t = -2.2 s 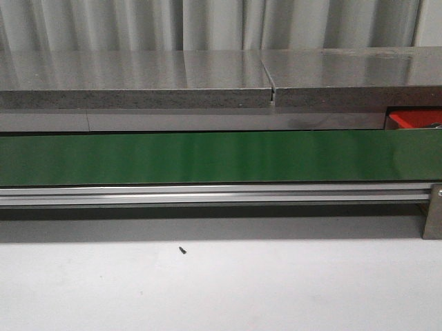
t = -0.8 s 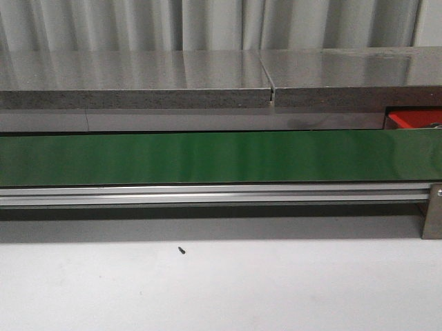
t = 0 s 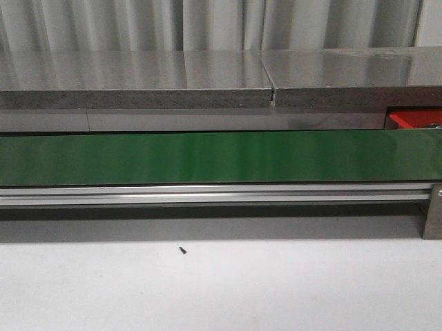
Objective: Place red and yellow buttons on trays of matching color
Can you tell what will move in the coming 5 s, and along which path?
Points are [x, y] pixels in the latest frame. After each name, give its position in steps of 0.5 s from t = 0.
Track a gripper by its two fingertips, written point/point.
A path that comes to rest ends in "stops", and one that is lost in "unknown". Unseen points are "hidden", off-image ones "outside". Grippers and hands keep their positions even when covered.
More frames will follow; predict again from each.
red push button: hidden hidden hidden [0, 140] [5, 135] [22, 134] [40, 134] [60, 133] [80, 133] [98, 133] [116, 132]

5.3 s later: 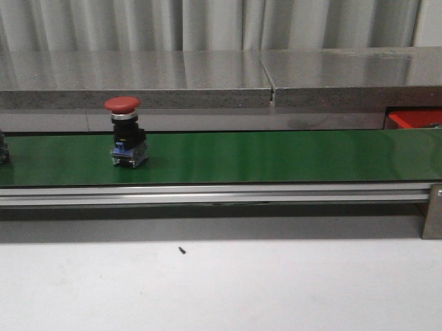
red push button: [127, 132] [146, 132] [164, 132] [182, 131] [198, 125] [264, 109] [412, 91] hidden hidden hidden hidden
yellow push button: [0, 139] [5, 133] [21, 133] [37, 132] [56, 132] [75, 132] [94, 131] [113, 131] [132, 131] [151, 130] [170, 130]
robot's right gripper: outside [381, 12]/[406, 9] [247, 46]/[290, 36] [188, 110]/[225, 102] [182, 132]/[203, 127] [232, 98]/[252, 95] [408, 82]/[432, 82] outside outside [440, 136]/outside outside

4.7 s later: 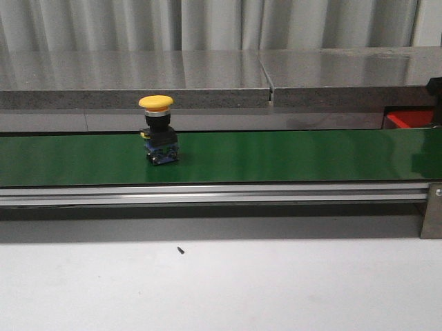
yellow push button: [159, 130] [178, 130] [196, 130] [210, 129] [224, 129] [284, 118] [412, 92] hidden hidden hidden hidden
robot's right gripper: [441, 128]/outside outside [356, 72]/[394, 71] [271, 99]/[302, 90] [215, 115]/[248, 110] [222, 109]/[242, 106] [378, 72]/[402, 72] outside outside outside outside

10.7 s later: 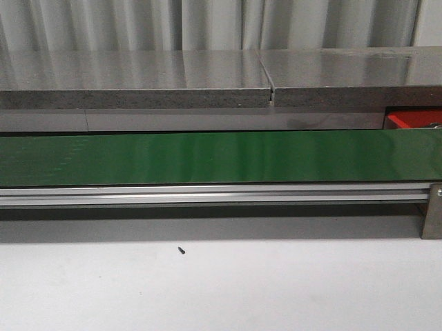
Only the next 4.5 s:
yellow push button: hidden hidden hidden hidden [0, 153] [4, 143] [16, 139] [35, 138] [54, 138] [69, 137]

